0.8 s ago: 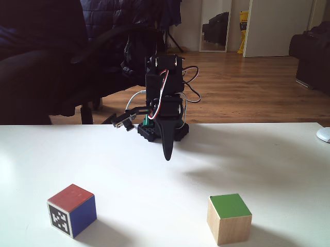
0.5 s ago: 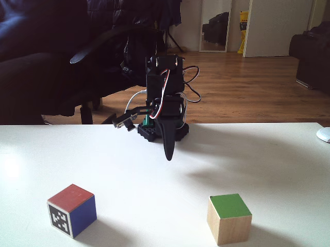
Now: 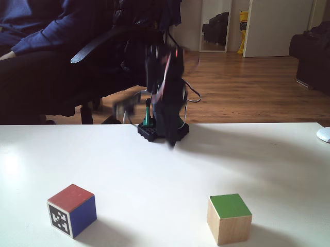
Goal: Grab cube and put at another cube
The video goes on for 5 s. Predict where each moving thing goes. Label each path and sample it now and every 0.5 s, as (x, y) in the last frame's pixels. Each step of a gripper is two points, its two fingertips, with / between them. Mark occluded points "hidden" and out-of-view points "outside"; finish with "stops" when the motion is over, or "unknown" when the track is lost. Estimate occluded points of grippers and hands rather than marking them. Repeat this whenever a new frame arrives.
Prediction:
wooden cube with green top: (229, 218) (229, 218) (229, 218) (229, 218) (229, 218) (229, 218) (228, 217) (228, 212) (155, 181) (83, 150) (77, 161)
black robot gripper: (172, 147)/(170, 145) (203, 136)/(194, 137) (234, 162)/(213, 157) (239, 192)/(217, 178) (240, 209)/(218, 191) (241, 224)/(220, 204) (238, 232)/(221, 213) (235, 225)/(220, 206) (155, 190)/(157, 177) (75, 155)/(94, 148) (68, 167)/(88, 158)

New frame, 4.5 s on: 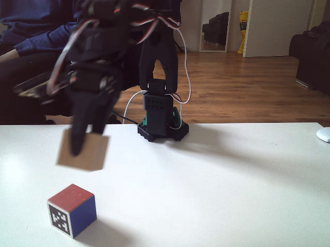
wooden cube with green top: (83, 150) (77, 161) (71, 173) (67, 182) stops
black robot gripper: (75, 155)/(94, 148) (68, 167)/(88, 158) (61, 180)/(82, 168) (56, 187)/(79, 174) (60, 176)/(85, 164) (65, 164)/(91, 154) (135, 140)/(144, 136) (170, 142)/(174, 138) (178, 155)/(177, 152) (175, 159)/(175, 156) (174, 160)/(173, 156)

